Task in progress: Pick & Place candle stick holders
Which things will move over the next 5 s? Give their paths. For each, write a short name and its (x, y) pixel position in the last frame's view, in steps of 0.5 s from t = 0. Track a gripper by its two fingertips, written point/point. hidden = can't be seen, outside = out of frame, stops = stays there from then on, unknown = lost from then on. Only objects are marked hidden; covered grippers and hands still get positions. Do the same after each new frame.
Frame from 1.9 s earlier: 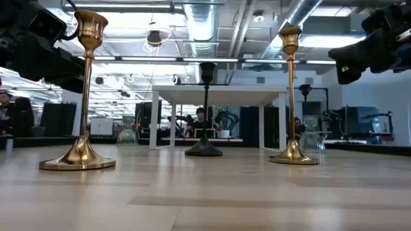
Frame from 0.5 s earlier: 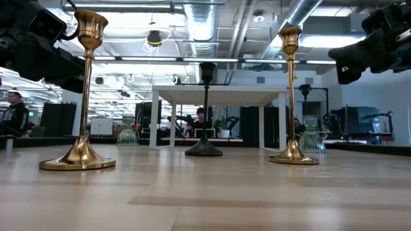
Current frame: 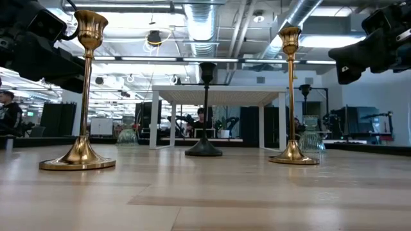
robot's left gripper: (80, 73)/(77, 72) (81, 73)/(79, 72) (83, 67)/(81, 64) (84, 63)/(82, 61) (86, 60)/(84, 57) (92, 61)/(91, 58) (106, 47)/(106, 47) (114, 18)/(114, 18) outside outside outside
robot's right gripper: (329, 54)/(329, 54) (329, 54)/(329, 54) (329, 54)/(329, 54) (329, 54)/(329, 54) (329, 54)/(329, 54) (329, 54)/(329, 54) (326, 41)/(326, 41) (329, 25)/(329, 25) (330, 14)/(330, 14) (315, 18)/(315, 18) (304, 5)/(304, 5)

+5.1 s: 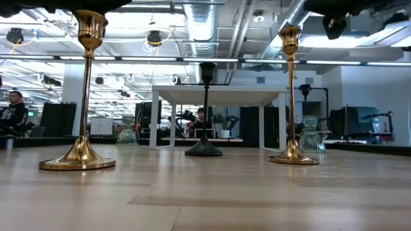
robot's left gripper: outside outside (134, 16)/(134, 16) (125, 29)/(125, 28) (120, 29)/(120, 29) (126, 39)/(126, 39) (128, 69)/(128, 69) (126, 73)/(127, 73) (127, 85)/(127, 85) (118, 95)/(119, 95) (114, 109)/(114, 109)
robot's right gripper: (303, 8)/(303, 8) (299, 0)/(299, 0) (293, 11)/(293, 11) (289, 4)/(289, 4) stops

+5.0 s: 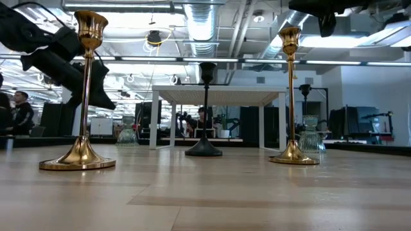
robot's left gripper: (114, 109)/(114, 109) (109, 116)/(109, 116) (117, 122)/(122, 120) (117, 130)/(126, 127) (120, 121)/(131, 119) (122, 125)/(135, 122) (126, 125)/(139, 123) (129, 130)/(140, 129) (131, 130)/(138, 129) stops

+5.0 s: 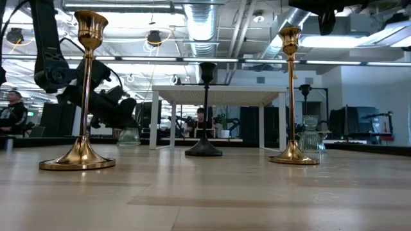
ribbed clear glass candle holder: (129, 131) (125, 116) (125, 93) (139, 68) (161, 57) (179, 63) (183, 72) (184, 77) (184, 79) stops
robot's left gripper: (132, 128)/(137, 127) (129, 110)/(134, 109) (129, 88)/(133, 86) (144, 60)/(148, 58) (163, 46)/(167, 44) (183, 57)/(187, 55) (186, 66)/(190, 65) (188, 75)/(193, 74) (188, 77)/(193, 76) (186, 77)/(191, 76) (188, 81)/(193, 80)

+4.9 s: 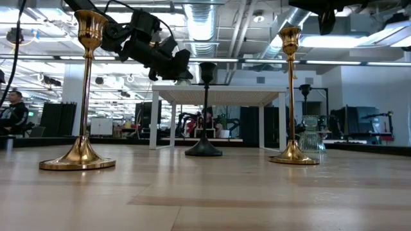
robot's left gripper: (187, 79)/(192, 78) (190, 79)/(195, 77) (188, 77)/(197, 74) (187, 77)/(198, 74) (184, 66)/(194, 62) (174, 35)/(183, 28) (170, 25)/(174, 19) (169, 9)/(170, 8) (169, 10)/(169, 10) stops
robot's right gripper: (288, 2)/(288, 2) (288, 3)/(288, 3) (288, 3)/(288, 3) (288, 3)/(288, 3) (288, 3)/(288, 3) (288, 3)/(288, 3) (288, 3)/(288, 3) (292, 13)/(292, 13) (308, 45)/(308, 45) (316, 58)/(316, 58) (311, 75)/(311, 75)

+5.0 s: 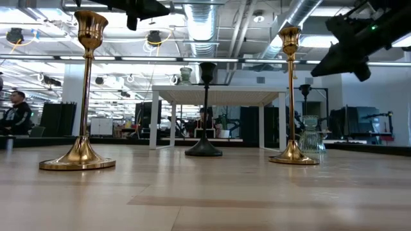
black metal candlestick holder: (306, 116) (306, 116) (306, 116) (306, 116) (306, 116) (306, 116) (306, 116) (306, 116) (306, 116) (305, 111) (304, 82)
robot's right gripper: (311, 75)/(311, 75) (310, 80)/(310, 80) (314, 94)/(314, 94) (302, 97)/(302, 97) (301, 98)/(310, 101) (298, 103)/(313, 107) (295, 113)/(310, 116) (296, 109)/(311, 112) (300, 110)/(307, 111) (302, 109)/(303, 109) (300, 83)/(300, 83)

